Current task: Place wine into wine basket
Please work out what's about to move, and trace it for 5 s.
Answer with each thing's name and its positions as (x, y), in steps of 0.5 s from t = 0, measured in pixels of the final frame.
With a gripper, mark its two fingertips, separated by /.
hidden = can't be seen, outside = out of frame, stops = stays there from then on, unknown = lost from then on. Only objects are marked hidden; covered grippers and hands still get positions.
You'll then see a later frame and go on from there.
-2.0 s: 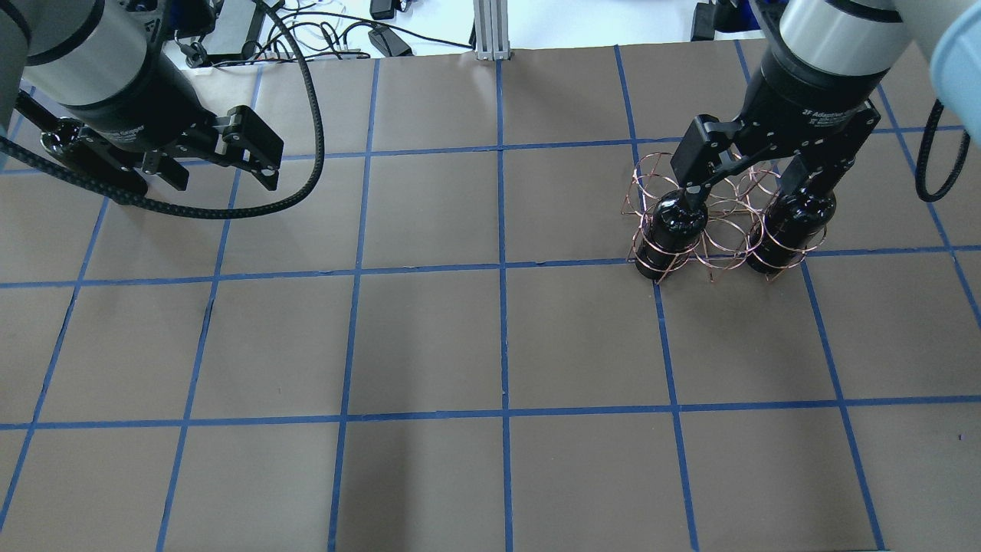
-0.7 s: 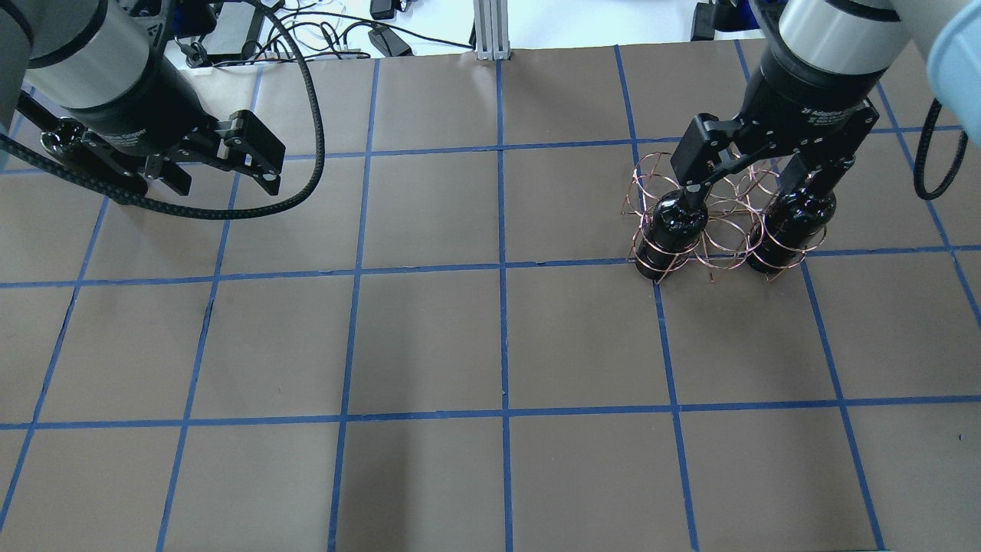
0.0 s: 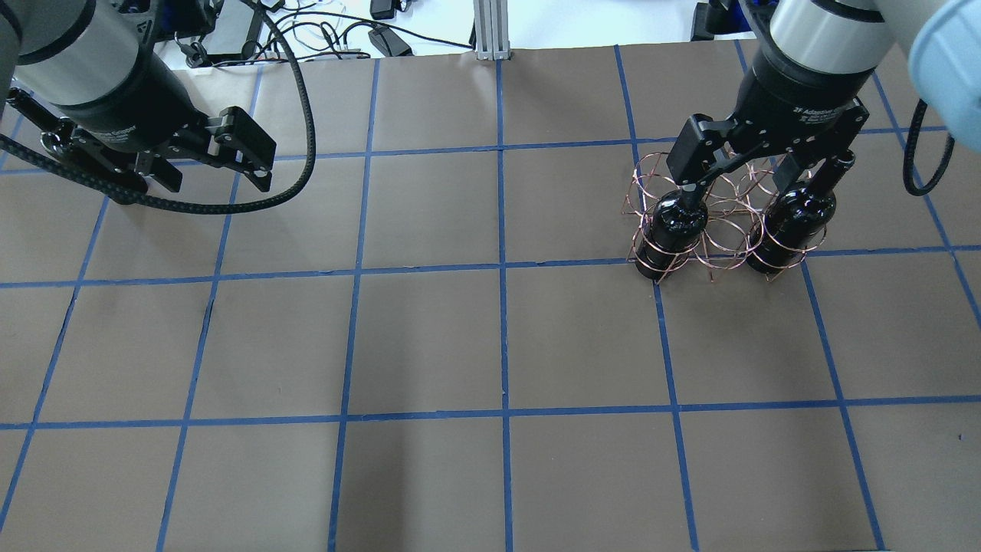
robot's left gripper: (183, 185)/(265, 184) (137, 168)/(216, 167) (32, 125)/(109, 129) outside/(14, 105) outside/(5, 99) outside/(26, 97) outside/(44, 103) (2, 104)/(53, 103) (16, 102)/(58, 103) (27, 108)/(59, 109) (35, 114)/(54, 114)
robot's right gripper: (691, 198)/(775, 185) (694, 187)/(780, 176) (683, 171)/(768, 162) (671, 163)/(753, 157) (685, 174)/(769, 165) (684, 177)/(766, 168) stops

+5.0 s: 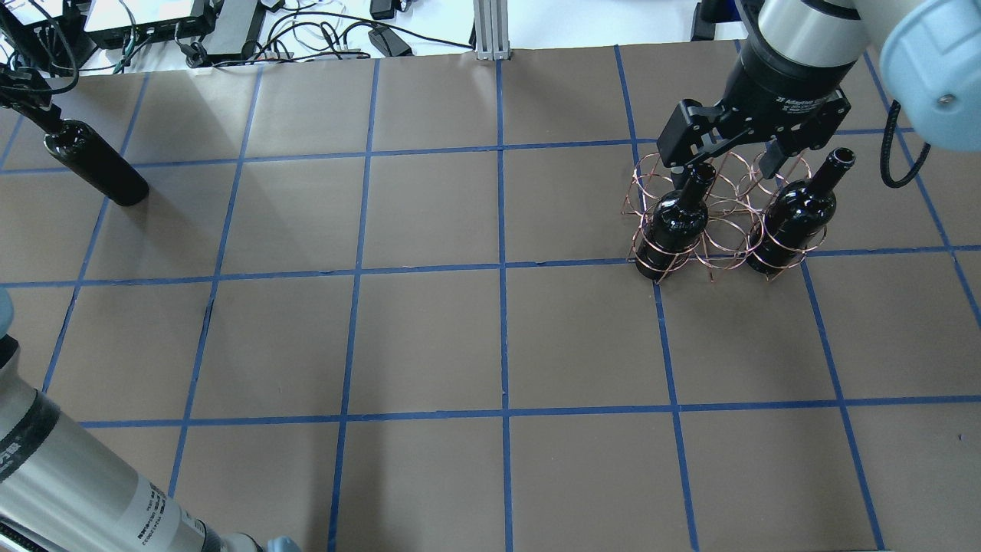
dark wine bottle: (86, 155) (106, 147) (187, 149) (270, 169) (327, 199) (356, 235) (358, 243) (361, 249) (362, 255) (364, 261) (365, 264)
robot's left gripper: (35, 114)/(54, 114) (49, 102)/(69, 101) (135, 99)/(155, 95) (236, 125)/(257, 120) (313, 161)/(336, 156) (323, 198)/(346, 194) (334, 211)/(357, 209) (337, 222)/(360, 220) (333, 224)/(371, 220) (294, 185)/(365, 178) (190, 132)/(268, 124)
robot's right gripper: (680, 179)/(762, 171) (682, 177)/(764, 169) (685, 176)/(768, 168) (686, 178)/(768, 169) (686, 180)/(769, 172) (688, 182)/(771, 173) (688, 182)/(771, 173) (689, 182)/(772, 173) (686, 187)/(768, 178) (676, 183)/(759, 176) (585, 191)/(670, 195)

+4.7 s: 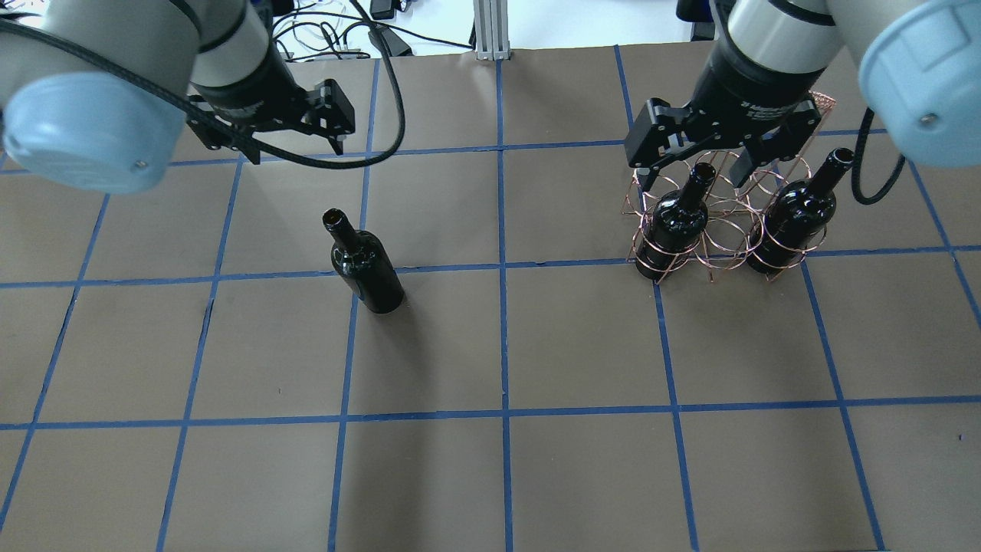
robot's left gripper: (255, 155)/(330, 146) (130, 127)/(208, 119) (26, 149)/(104, 135) (10, 167)/(86, 151) (14, 170)/(89, 157) (18, 172)/(92, 159) (24, 177)/(97, 163) (23, 178)/(96, 165) (28, 184)/(101, 172) stops
robot's right gripper: (646, 182)/(729, 180) (519, 195)/(604, 203) (384, 203)/(460, 220) (320, 222)/(388, 243) (303, 224)/(370, 242) (307, 218)/(375, 229) (320, 217)/(386, 224) (324, 220)/(384, 228) (329, 222)/(379, 229) (333, 224)/(375, 229) (339, 226)/(370, 229)

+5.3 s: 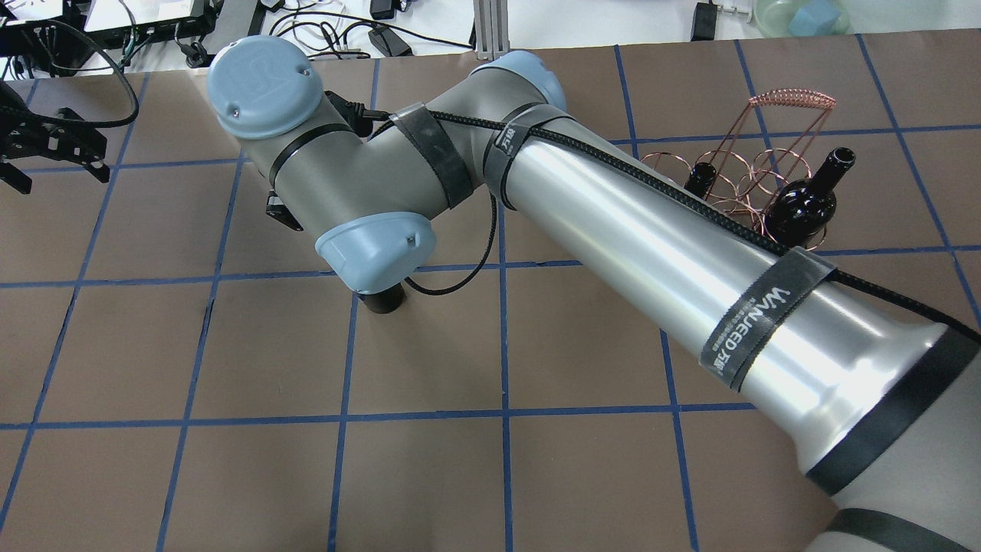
dark wine bottle: (365, 264) (355, 264) (368, 255) (427, 229) (487, 213) (676, 210) (714, 203) (743, 186) (772, 169) (773, 167) (765, 162)
robot's left gripper: (31, 187)/(103, 176) (31, 187)/(103, 177) (33, 188)/(105, 178) (37, 183)/(110, 172) (96, 160)/(170, 148) (169, 155)/(243, 140) (190, 161)/(264, 148) (187, 163)/(262, 150) (198, 173)/(274, 162) (217, 181)/(294, 172) (209, 185)/(288, 177)
robot's right gripper: (339, 226)/(369, 230) (339, 229)/(363, 232) (338, 221)/(362, 224) (395, 188)/(422, 190) (545, 152)/(575, 151) (671, 153)/(703, 147) (731, 141)/(763, 132) (796, 111)/(827, 106) (796, 113)/(825, 109) (798, 112)/(827, 110) (789, 109)/(817, 108)

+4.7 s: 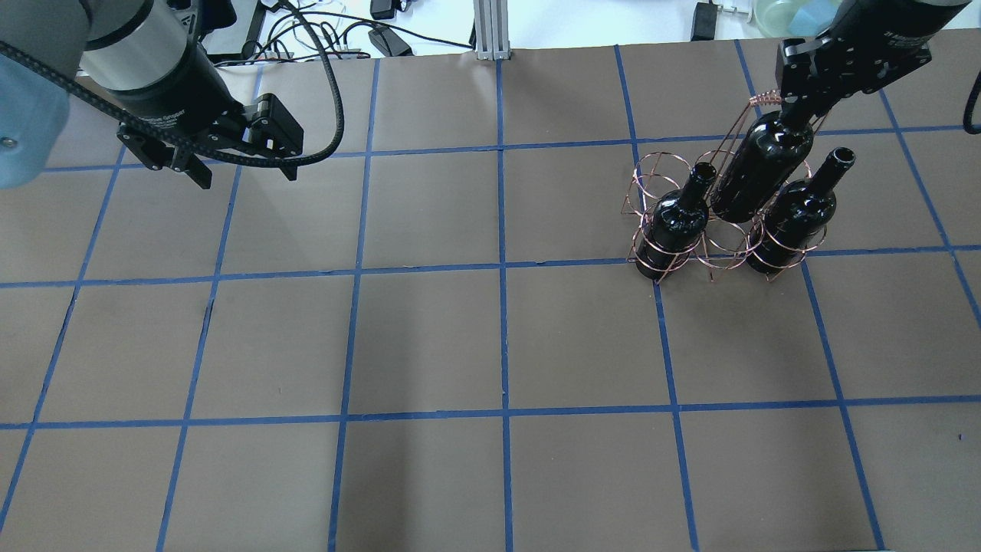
dark wine bottle: (766, 159) (764, 164) (762, 167) (761, 170) (766, 171) (764, 174) (762, 177) (762, 181) (758, 187) (752, 195) (747, 205)
robot's right gripper: (792, 108)/(820, 107) (788, 112)/(816, 112) (786, 117)/(813, 116) (782, 123)/(809, 123) (789, 123)/(817, 122) (787, 127)/(814, 126) (785, 130)/(812, 129) (786, 132)/(813, 131) (780, 139)/(806, 138) (770, 149)/(795, 148) (757, 166)/(781, 165)

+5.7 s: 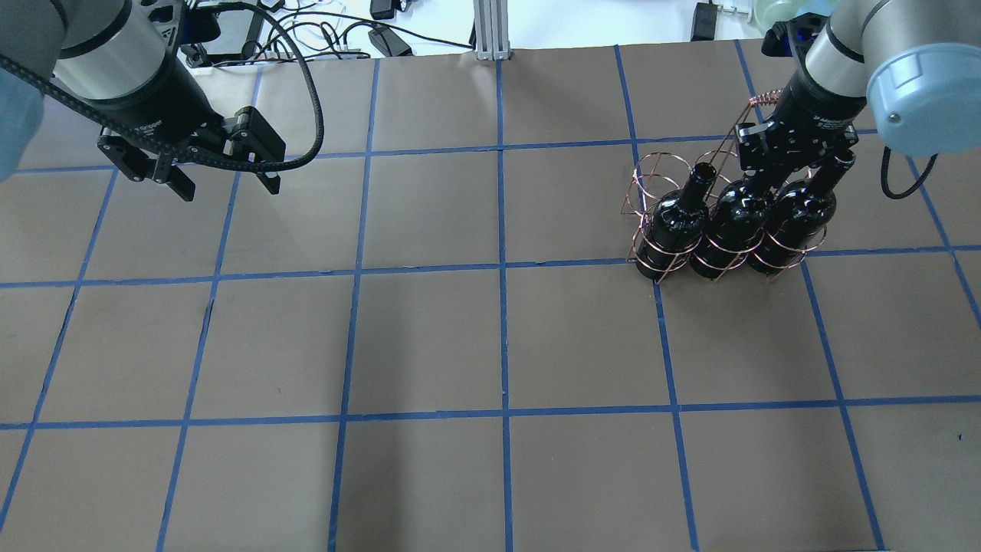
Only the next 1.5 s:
robot's right gripper: (753, 178)/(777, 178) (741, 156)/(810, 156) (709, 135)/(795, 132) (672, 153)/(762, 153)

